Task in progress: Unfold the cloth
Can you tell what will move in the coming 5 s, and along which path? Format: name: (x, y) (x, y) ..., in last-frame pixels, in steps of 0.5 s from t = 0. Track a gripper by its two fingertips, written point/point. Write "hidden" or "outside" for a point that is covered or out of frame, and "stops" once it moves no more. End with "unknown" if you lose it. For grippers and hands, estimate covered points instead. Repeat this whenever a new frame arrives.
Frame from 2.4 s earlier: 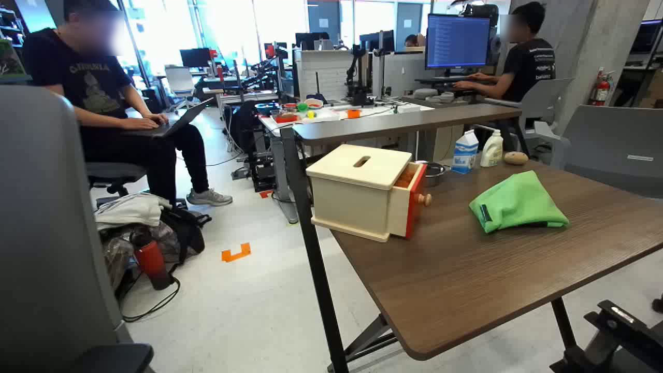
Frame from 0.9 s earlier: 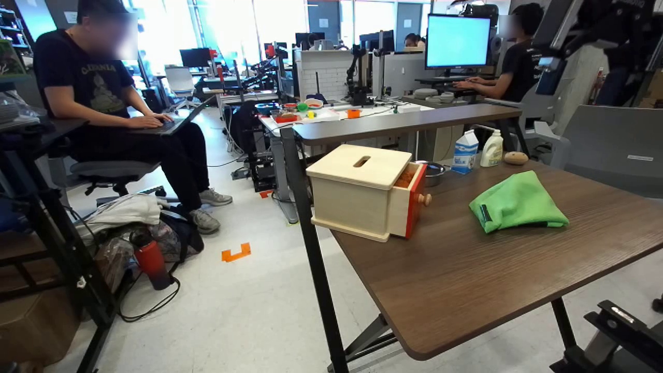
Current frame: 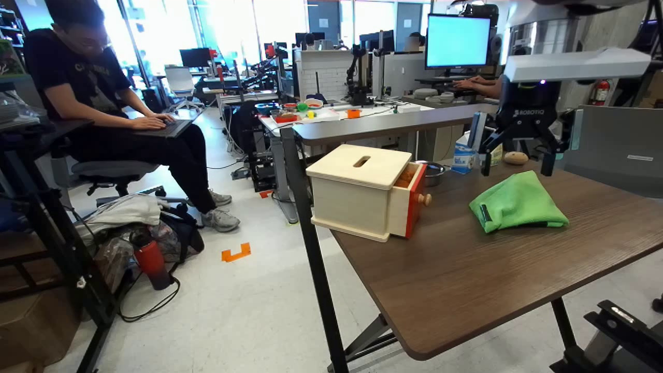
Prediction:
green cloth: (517, 204) (517, 204) (517, 204) (515, 203) (513, 202) (513, 201) (518, 202) (536, 201) (559, 200) (570, 205) (580, 209)
gripper: (544, 175)/(488, 175) (510, 193)/(459, 193) (503, 205)/(453, 206) (495, 213)/(465, 214) (477, 203)/(475, 203) (479, 179)/(477, 179) (514, 176)/(513, 176) (574, 179)/(572, 179) (632, 185)/(630, 185) outside outside/(662, 203)

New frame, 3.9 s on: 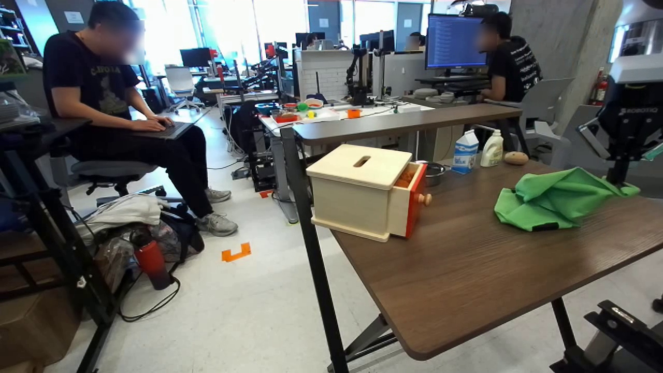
green cloth: (556, 199) (567, 204) (577, 208) (587, 212) (587, 212) (587, 212) (587, 212) (587, 212) (587, 212) (584, 211) (578, 207)
gripper: (616, 182)/(614, 182) outside/(661, 189) outside outside/(637, 184) (624, 163)/(567, 158) (632, 175)/(574, 174) (610, 172)/(556, 173) (586, 173)/(536, 179) (576, 189)/(529, 196) (560, 196)/(535, 201) (541, 187)/(540, 187)

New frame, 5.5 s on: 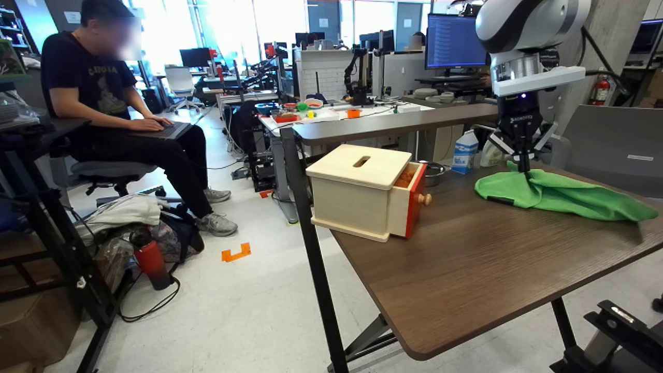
green cloth: (560, 195) (533, 185) (536, 188) (538, 190) (538, 190) (538, 190) (538, 190) (538, 190) (530, 186) (519, 182) (513, 183)
gripper: (527, 171)/(525, 172) (506, 159)/(504, 159) (518, 158)/(506, 160) (522, 161)/(514, 163) (531, 160)/(508, 165) (543, 157)/(498, 167) (547, 166)/(502, 176) (539, 175)/(510, 181) (522, 178)/(519, 179) (495, 165)/(494, 165) (495, 179)/(494, 179)

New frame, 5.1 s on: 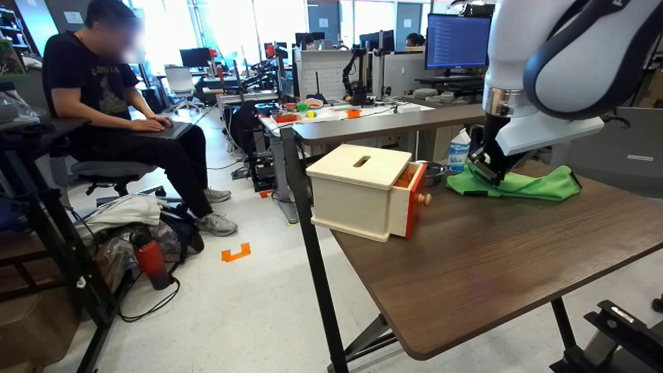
green cloth: (513, 183) (502, 187) (506, 188) (523, 200) (543, 213) (552, 218) stops
gripper: (497, 182)/(496, 183) (504, 177)/(503, 177) (539, 183)/(539, 183) (587, 201)/(587, 202) (636, 201)/(640, 212) (654, 184)/outside (638, 169)/(634, 192) (577, 166)/(551, 176) (551, 183)/(520, 192) (534, 191)/(503, 199) (506, 192)/(476, 200)

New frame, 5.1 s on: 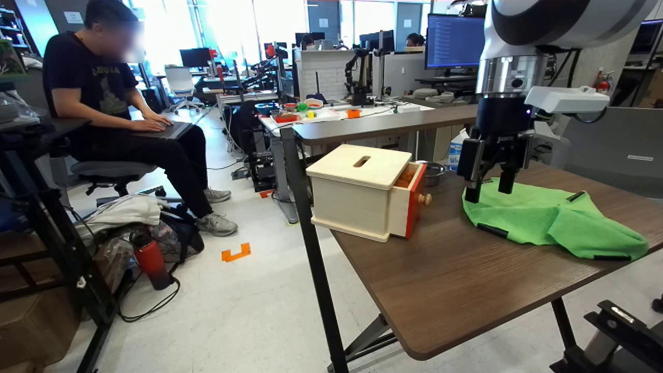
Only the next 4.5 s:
green cloth: (552, 218) (552, 218) (552, 218) (552, 218) (551, 219) (550, 221) (540, 226) (528, 232) (523, 235) (523, 235)
gripper: (504, 193)/(474, 202) (501, 206)/(475, 216) (506, 219)/(487, 227) (509, 226)/(496, 231) (507, 232)/(503, 234) (502, 232)/(501, 233) (483, 229)/(483, 229) (466, 213)/(465, 214) (474, 201)/(454, 205) (521, 171)/(483, 174)

